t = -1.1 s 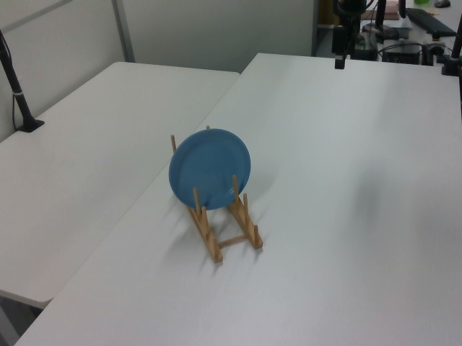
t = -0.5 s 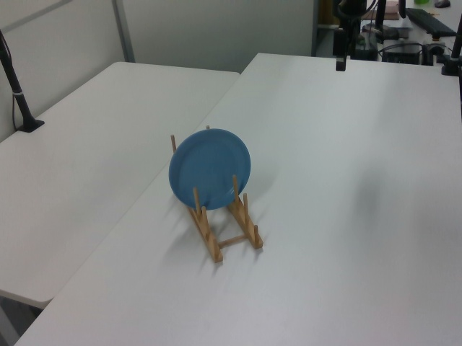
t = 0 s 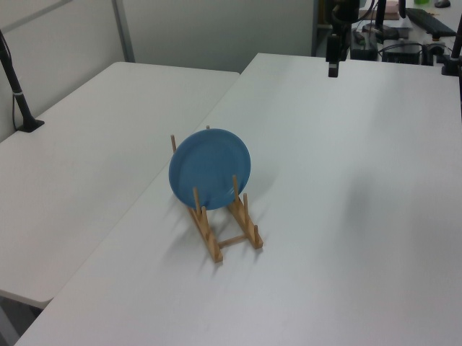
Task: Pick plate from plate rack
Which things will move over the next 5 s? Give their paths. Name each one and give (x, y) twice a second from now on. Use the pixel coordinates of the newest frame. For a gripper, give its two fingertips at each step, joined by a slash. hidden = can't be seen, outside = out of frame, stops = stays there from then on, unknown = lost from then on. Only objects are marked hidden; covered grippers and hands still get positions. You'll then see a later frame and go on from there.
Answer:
blue plate: (209, 169) (209, 169) (209, 169) (209, 169) (209, 169) (209, 169) (207, 167) (201, 161) (202, 157) (199, 135) (203, 129)
gripper: (340, 62)/(332, 77) (304, 64)/(297, 82) (270, 93)/(256, 117) (250, 111)/(233, 135) (238, 125)/(229, 139) (237, 127)/(229, 139) (234, 130)/(230, 137) (232, 131)/(231, 133) (231, 125)/(230, 127) (228, 102)/(228, 103) (234, 101)/(233, 102)

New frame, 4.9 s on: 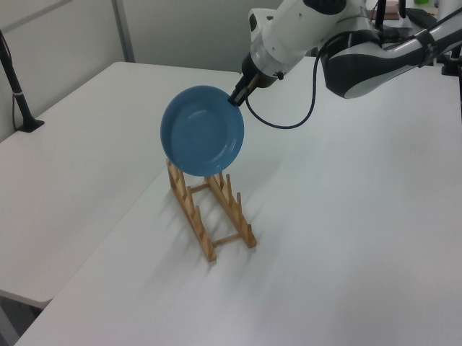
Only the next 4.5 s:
blue plate: (202, 130) (206, 124) (223, 129) (259, 139) (315, 136) (353, 147) (364, 171) (368, 189) stops
gripper: (233, 100)/(232, 101) (239, 97)/(238, 98) (252, 100)/(251, 101) (277, 107)/(276, 108) (313, 103)/(313, 103) (332, 119)/(333, 120) (340, 150)/(340, 151) (341, 167)/(342, 167) (328, 154)/(336, 159) (323, 99)/(329, 114)

